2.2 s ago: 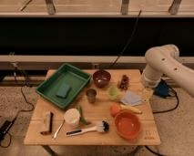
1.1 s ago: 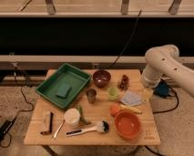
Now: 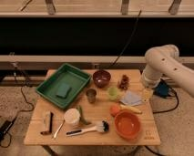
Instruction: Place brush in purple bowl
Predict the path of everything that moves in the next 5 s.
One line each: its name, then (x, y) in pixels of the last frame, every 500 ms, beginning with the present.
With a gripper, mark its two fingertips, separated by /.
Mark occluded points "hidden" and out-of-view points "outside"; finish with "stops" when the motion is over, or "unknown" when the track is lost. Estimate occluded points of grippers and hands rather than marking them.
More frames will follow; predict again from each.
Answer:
robot's right gripper: (141, 105)/(138, 86) (139, 114)/(133, 93) (129, 129)/(121, 107) (121, 134)/(113, 113) (117, 138)/(110, 117) (113, 142)/(107, 120) (107, 142)/(101, 121) (103, 143)/(97, 122) (101, 138)/(97, 124) (99, 131)/(98, 129) (101, 130)/(100, 129)

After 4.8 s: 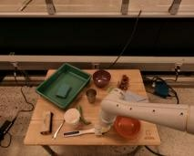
white dish brush: (86, 131) (89, 127) (92, 124) (97, 112) (102, 101) (106, 92) (111, 84) (114, 79) (114, 79) (113, 72) (109, 65)
white paper cup: (72, 117) (72, 117) (72, 117) (77, 112) (81, 107) (84, 104) stops
robot's right gripper: (99, 131)/(99, 129) (104, 127)/(103, 126) (107, 120)/(106, 118) (106, 103)/(105, 102) (106, 92)/(105, 91) (110, 86)/(109, 85) (115, 79)/(115, 78) (117, 73)/(117, 71) (117, 73)/(117, 71) (117, 65)/(116, 64) (111, 58)/(111, 56)

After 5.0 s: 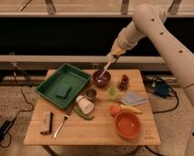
white dish brush: (109, 65) (107, 70) (110, 72) (107, 69) (103, 68) (104, 71) (109, 72) (111, 69) (104, 68) (104, 71) (110, 73)
robot's right gripper: (111, 58)/(111, 56) (109, 62)/(109, 61) (112, 64)/(112, 63) (109, 60)/(109, 59) (103, 60)/(103, 59) (103, 64)/(103, 63) (111, 65)/(111, 64) (111, 61)/(110, 60) (103, 60)/(103, 59) (104, 67)/(104, 66) (112, 68)/(111, 67)

